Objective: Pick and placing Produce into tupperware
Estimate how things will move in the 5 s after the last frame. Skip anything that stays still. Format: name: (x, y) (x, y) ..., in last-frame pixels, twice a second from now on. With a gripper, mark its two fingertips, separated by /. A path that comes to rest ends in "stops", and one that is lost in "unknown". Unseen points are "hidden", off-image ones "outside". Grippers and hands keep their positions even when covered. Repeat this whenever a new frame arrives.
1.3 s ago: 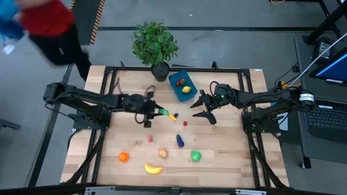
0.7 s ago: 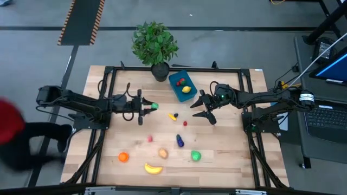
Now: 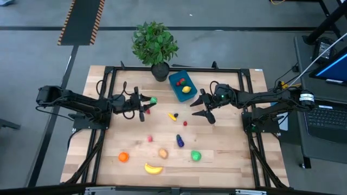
green toy cucumber: (153, 101) (160, 106) (167, 111) (174, 116) (180, 120) (182, 121) (182, 122) (181, 123) (181, 122) (181, 122) (180, 115)
robot's left gripper: (155, 99)/(156, 103) (157, 106)/(157, 110) (167, 114)/(166, 118) (176, 115)/(175, 119) (182, 121)/(180, 124) (185, 122)/(182, 125) (184, 123)/(181, 126) (183, 123)/(181, 127) (184, 122)/(181, 127) (185, 120)/(181, 126) (181, 112)/(178, 118)
robot's right gripper: (192, 114)/(190, 107) (192, 114)/(190, 106) (191, 112)/(189, 105) (191, 112)/(189, 103) (192, 121)/(188, 110) (187, 125)/(182, 115) (181, 128)/(175, 118) (181, 128)/(177, 121) (181, 127)/(178, 122) (180, 127)/(178, 122) (180, 120)/(177, 116)

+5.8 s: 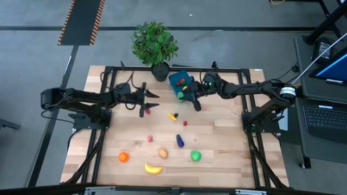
green toy cucumber: (181, 96) (184, 81) (186, 75) (186, 78) (187, 75) (183, 79) (178, 79) (177, 81) (177, 83) (178, 84) hidden
robot's left gripper: (159, 97)/(159, 104) (152, 91)/(154, 97) (152, 90)/(153, 97) (152, 90)/(153, 97) (152, 91)/(153, 97) (152, 91)/(153, 98) stops
robot's right gripper: (179, 98)/(179, 93) (182, 82)/(183, 78) (185, 76)/(187, 72) (185, 82)/(186, 78) (188, 79)/(188, 75) (182, 83)/(183, 79) (178, 82)/(179, 79) (177, 86)/(178, 83) (177, 86)/(177, 82) (176, 84)/(178, 79) (174, 84)/(176, 78)

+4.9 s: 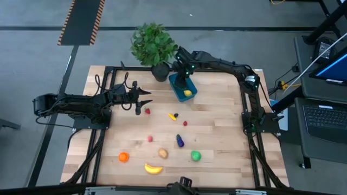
robot's left gripper: (152, 94)/(153, 100) (152, 94)/(153, 100) (152, 94)/(153, 100) (152, 94)/(153, 100) (152, 94)/(153, 100) (152, 94)/(153, 100) (152, 93)/(153, 100) (152, 95)/(153, 102) (151, 116)/(148, 122) (151, 109)/(151, 115) (150, 106)/(149, 113)
robot's right gripper: (175, 84)/(177, 78) (168, 84)/(170, 78) (167, 83)/(168, 76) (166, 79)/(167, 72) (173, 83)/(175, 76) (195, 102)/(194, 95) (198, 110)/(196, 103) stops

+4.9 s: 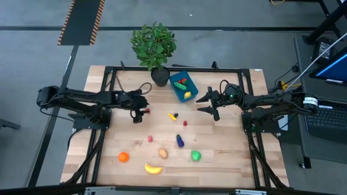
robot's left gripper: (149, 105)/(149, 112) (150, 108)/(148, 114) (149, 107)/(146, 113) (149, 110)/(146, 115) (148, 106)/(147, 112) (150, 110)/(149, 116) (148, 112)/(147, 118) (152, 110)/(151, 116) (144, 110)/(142, 116) stops

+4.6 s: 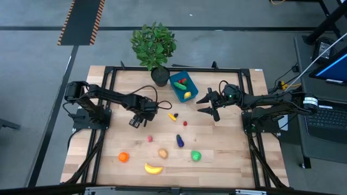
red toy strawberry: hidden hidden hidden hidden (159, 110) (161, 110) (160, 107) (162, 102) (171, 100) (179, 97) (180, 93)
robot's left gripper: (146, 112)/(143, 118) (144, 113)/(141, 118) (144, 113)/(142, 117) (148, 112)/(147, 115) (158, 109)/(158, 113) (164, 107)/(164, 112) (162, 107)/(162, 111) (161, 98)/(162, 102) (175, 99)/(176, 103) (180, 93)/(182, 97) (181, 91)/(183, 95)

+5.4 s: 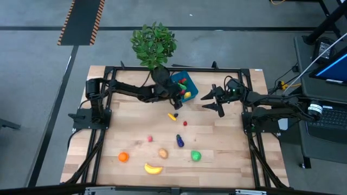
robot's left gripper: (183, 89)/(184, 93) (183, 89)/(184, 92) (188, 89)/(189, 93) (189, 89)/(190, 93) (189, 86)/(191, 93) (192, 89)/(193, 97) (185, 103)/(185, 112) (168, 112)/(169, 121) (157, 117)/(156, 126) (151, 122)/(149, 131) (151, 124)/(149, 133)
robot's right gripper: (202, 107)/(201, 100) (202, 107)/(201, 100) (203, 107)/(201, 100) (203, 108)/(201, 101) (203, 108)/(201, 101) (203, 109)/(201, 102) (202, 112)/(201, 105) (201, 116)/(198, 109) (199, 123)/(197, 116) (196, 128)/(196, 121) (188, 132)/(187, 124)

